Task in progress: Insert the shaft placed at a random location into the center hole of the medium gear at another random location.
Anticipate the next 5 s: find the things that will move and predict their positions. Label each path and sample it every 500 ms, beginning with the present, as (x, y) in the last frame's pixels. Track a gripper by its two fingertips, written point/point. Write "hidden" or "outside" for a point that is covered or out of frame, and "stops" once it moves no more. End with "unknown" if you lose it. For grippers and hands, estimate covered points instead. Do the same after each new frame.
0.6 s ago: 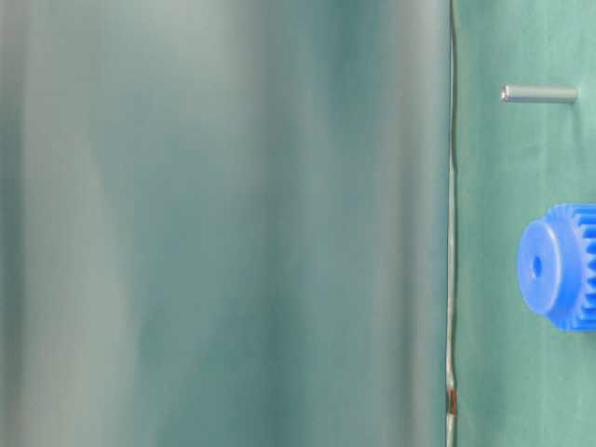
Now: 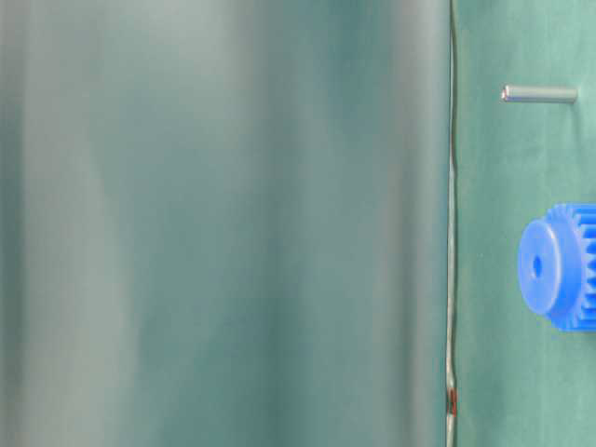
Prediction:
silver metal shaft: (540, 94) (540, 94) (540, 94) (540, 94) (541, 94) (526, 94) (486, 95) (454, 100) (457, 139) (460, 234) (475, 272)
black robot gripper: outside outside (477, 110)/(454, 104) (528, 117)/(500, 108) (527, 115)/(508, 109) (505, 112)/(498, 110) (465, 113)/(459, 111) (433, 119)/(428, 116) (434, 158)/(429, 154) (435, 255)/(429, 250) (448, 293)/(443, 288)

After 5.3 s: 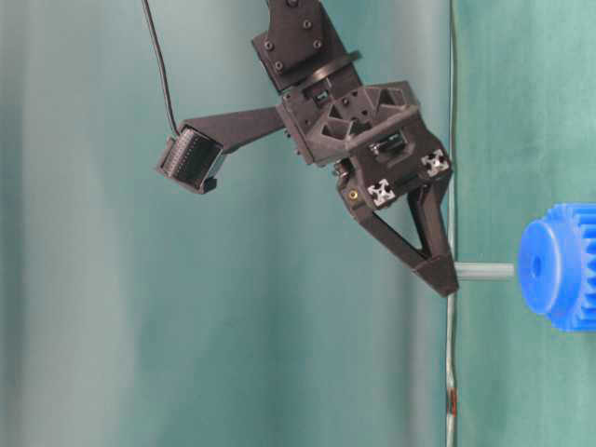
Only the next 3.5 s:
silver metal shaft: (477, 271) (507, 270) (538, 269) (555, 268) stops
black robot gripper: (450, 292)/(444, 287) (481, 293)/(475, 287) (514, 292)/(507, 286) (530, 289)/(524, 284) (533, 289)/(526, 284) (545, 294)/(523, 281) (468, 293)/(440, 273) (419, 256)/(393, 236)

